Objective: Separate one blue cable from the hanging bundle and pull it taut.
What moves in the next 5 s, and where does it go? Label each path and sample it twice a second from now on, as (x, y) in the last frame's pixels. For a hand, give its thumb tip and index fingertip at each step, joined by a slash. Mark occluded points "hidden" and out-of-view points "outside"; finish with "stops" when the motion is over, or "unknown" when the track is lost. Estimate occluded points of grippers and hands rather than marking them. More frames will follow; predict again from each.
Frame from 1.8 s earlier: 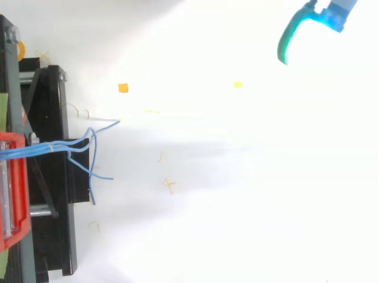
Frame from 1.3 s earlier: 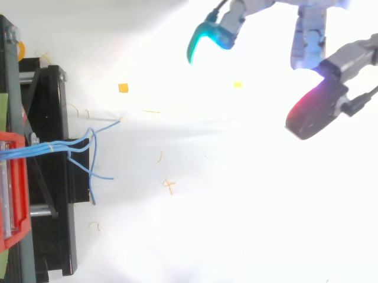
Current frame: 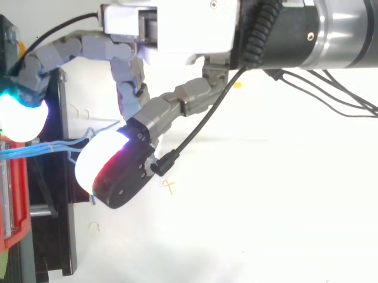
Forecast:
blue cable bundle: (60, 149) (57, 163) (58, 184) (62, 192) (65, 190) (66, 191) (70, 212) (72, 219) (71, 218) (72, 216) (74, 213)
robot hand: (90, 190)/(20, 137) (102, 203)/(35, 155) (103, 221)/(40, 183) (111, 232)/(47, 196) (120, 238)/(57, 198) (125, 244)/(65, 202) (148, 271)/(79, 235) (155, 280)/(89, 250) (137, 260)/(94, 254) (127, 250)/(98, 253) (130, 253)/(104, 249)

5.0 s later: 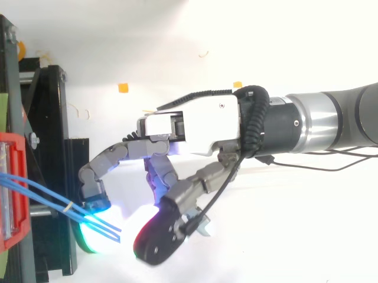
blue cable bundle: (74, 213) (74, 212) (74, 211) (73, 210) (74, 211) (78, 211) (84, 209) (90, 207) (99, 208) (106, 209) (108, 211)
robot hand: (131, 252)/(104, 249) (128, 262)/(104, 249) (120, 251)/(104, 248) (115, 244)/(105, 248) (116, 245)/(105, 247) (125, 242)/(115, 243) (140, 237)/(132, 238) (155, 231)/(148, 232) (172, 228)/(165, 231) (186, 228)/(178, 236) (192, 231)/(184, 244)

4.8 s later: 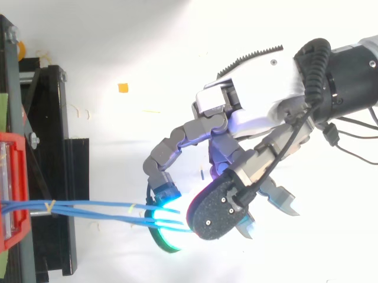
blue cable bundle: (108, 212) (110, 210) (112, 209) (117, 209) (120, 207) (119, 206) (118, 206) (118, 206) (119, 205) (120, 205) (117, 205)
robot hand: (190, 231)/(183, 246) (196, 231)/(186, 242) (204, 231)/(187, 241) (215, 245)/(186, 239) (230, 252)/(185, 237) (222, 246)/(185, 236) (218, 241)/(185, 235) (222, 238)/(186, 234) (218, 243)/(186, 233) (234, 248)/(187, 233) (207, 232)/(187, 232)

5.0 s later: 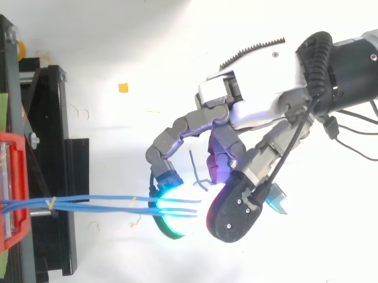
robot hand: (207, 232)/(187, 232) (235, 250)/(187, 232) (220, 240)/(188, 230) (209, 232)/(189, 227) (218, 229)/(192, 225) (222, 232)/(192, 227) (227, 240)/(191, 227) (228, 242)/(191, 226) (219, 238)/(191, 227) stops

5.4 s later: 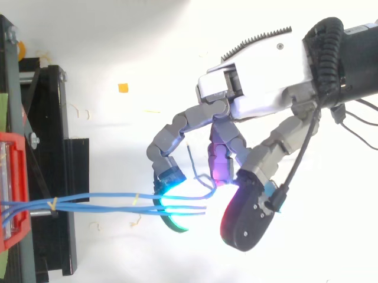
blue cable bundle: (118, 202) (117, 195) (116, 187) (113, 182) (107, 181) (109, 179) (109, 180) (108, 180) (103, 176) (91, 161) (86, 151)
robot hand: (220, 239)/(191, 226) (198, 218)/(190, 225) (177, 196)/(189, 225) (168, 185)/(188, 224) (183, 198)/(189, 224) (208, 233)/(190, 222) (207, 233)/(189, 225) (206, 236)/(188, 224) (199, 230)/(176, 211) (175, 196)/(149, 168) (163, 167)/(135, 136)

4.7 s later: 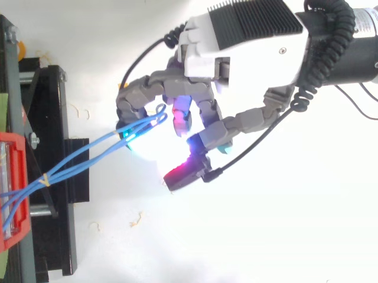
blue cable bundle: (86, 156) (86, 150) (86, 149) (89, 146) (93, 139) (103, 134) (105, 147) (104, 148) (117, 155) stops
robot hand: (165, 183)/(138, 151) (162, 157)/(133, 127) (164, 133)/(133, 106) (163, 115)/(128, 94) (167, 108)/(134, 85) (190, 99)/(161, 81) (194, 131)/(168, 108) (196, 127)/(166, 102) (226, 144)/(193, 117) (228, 150)/(195, 120) (227, 158)/(200, 124)

